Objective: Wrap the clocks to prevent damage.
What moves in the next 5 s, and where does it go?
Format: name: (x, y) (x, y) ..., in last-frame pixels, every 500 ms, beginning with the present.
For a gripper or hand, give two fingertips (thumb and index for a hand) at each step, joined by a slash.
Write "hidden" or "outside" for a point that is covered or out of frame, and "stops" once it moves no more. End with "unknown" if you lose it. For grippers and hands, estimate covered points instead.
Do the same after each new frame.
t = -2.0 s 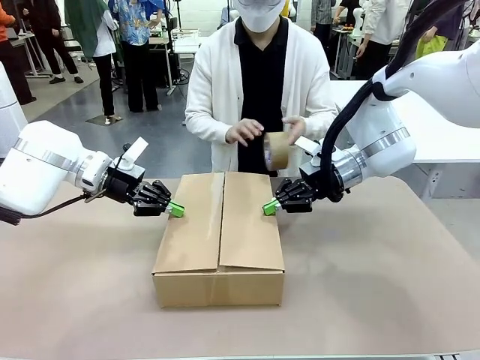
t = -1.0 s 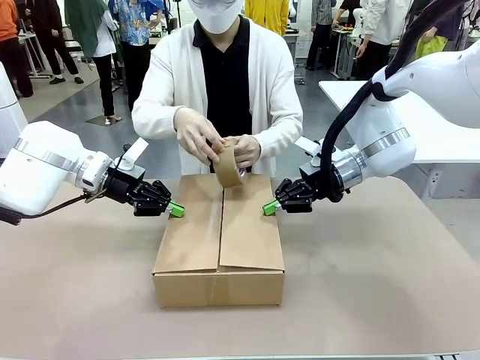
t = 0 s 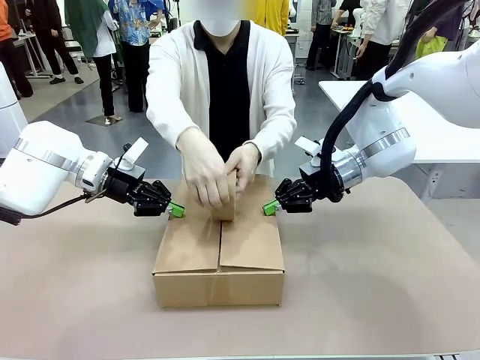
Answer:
roll of brown packing tape: (223, 195) (224, 201) (222, 203) (220, 200) (220, 198) (220, 198) (220, 195) (222, 189) (223, 183) (221, 166) (220, 159)
hand on the left: (227, 191)/(227, 202) (222, 216)/(223, 227) (219, 239)/(221, 249) (220, 260)/(220, 269) (219, 275)/(221, 285) (224, 275)/(220, 284) (229, 270)/(215, 279) (235, 264)/(220, 282) (240, 258)/(224, 284) stops
hand on the right: (224, 173)/(238, 191) (223, 182)/(238, 198) (220, 186)/(235, 201) (219, 189)/(233, 202) (222, 195)/(234, 208) (222, 195)/(234, 209) (221, 188)/(233, 202) (218, 175)/(231, 188) (215, 162)/(229, 174) (216, 146)/(228, 161) (218, 137)/(228, 152)

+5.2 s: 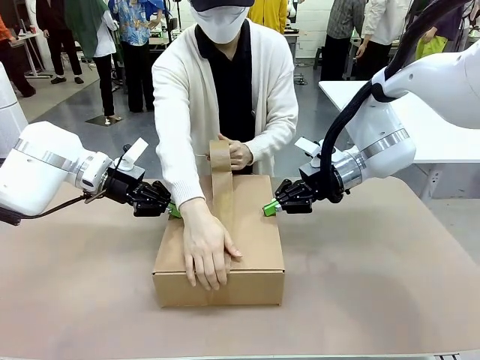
roll of brown packing tape: (220, 158) (220, 154) (223, 162) (227, 168) (237, 166) (247, 163) (304, 174) (382, 193) (388, 193) stops
hand on the left: (241, 256)/(225, 284) (241, 255)/(225, 284) (241, 256)/(225, 283) (239, 247)/(227, 270) (236, 221)/(231, 237) (233, 194)/(236, 204) (224, 174)/(229, 180) (210, 171)/(209, 180) (197, 178)/(193, 187) (183, 176)/(179, 187) (178, 171)/(174, 187)
hand on the right: (219, 136)/(227, 150) (221, 140)/(228, 150) (224, 153)/(232, 159) (228, 161)/(236, 167) (236, 157)/(245, 165) (245, 154)/(254, 162) (288, 153)/(299, 162) (346, 155)/(359, 164) outside (276, 176)/(281, 187) (279, 171)/(284, 189)
robot's left gripper: (183, 214)/(183, 213) (183, 214)/(183, 213) (183, 213)/(183, 213) (183, 213)/(183, 213) (183, 214)/(183, 214) (183, 214)/(183, 214) (183, 214)/(183, 214) (183, 214)/(183, 214) (180, 210)/(180, 210) (129, 162)/(129, 162) (92, 136)/(92, 136)
robot's right gripper: (264, 212)/(264, 212) (264, 212)/(264, 212) (264, 212)/(264, 212) (264, 212)/(264, 212) (264, 212)/(264, 212) (264, 212)/(264, 212) (264, 212)/(264, 212) (264, 212)/(264, 212) (266, 208)/(266, 208) (314, 157)/(314, 157) (357, 144)/(357, 144)

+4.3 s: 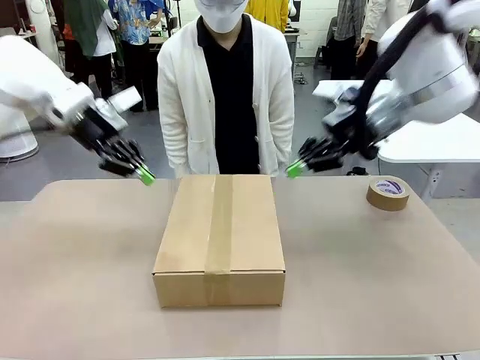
brown cardboard box: (220, 241) (220, 241) (220, 241) (221, 240) (224, 203) (290, 163) (344, 128) (374, 112) (389, 112) (401, 114) (414, 117)
hand on the left: (185, 178)/(181, 187) (180, 173)/(176, 187) (175, 168)/(171, 187) (189, 169)/(178, 190) (196, 145)/(187, 162) (237, 123)/(236, 140) (293, 108)/(303, 122) (339, 102)/(354, 112) (361, 108)/(376, 116) (379, 117)/(391, 123) (396, 126)/(407, 130)
hand on the right: (275, 178)/(280, 187) (278, 173)/(283, 188) (281, 169)/(286, 190) (265, 169)/(275, 193) (265, 147)/(276, 165) (294, 121)/(305, 135) (315, 102)/(329, 101) (330, 93)/(338, 89) (344, 96)/(350, 90) (358, 101)/(364, 94) (371, 106)/(378, 97)
robot's left gripper: (155, 185)/(155, 185) (97, 136)/(97, 136) (94, 135)/(94, 135) (94, 135)/(94, 135) (87, 139)/(98, 130) (80, 141)/(99, 127) (79, 141)/(99, 126) (76, 141)/(98, 125) (79, 138)/(100, 121) (67, 143)/(77, 125) (14, 117)/(22, 99)
robot's right gripper: (285, 177)/(285, 178) (351, 142)/(351, 142) (356, 143)/(356, 144) (356, 144)/(356, 144) (355, 140)/(358, 146) (357, 140)/(364, 152) (359, 140)/(369, 158) (360, 141)/(372, 160) (361, 135)/(371, 152) (367, 134)/(372, 147) (387, 121)/(394, 135)

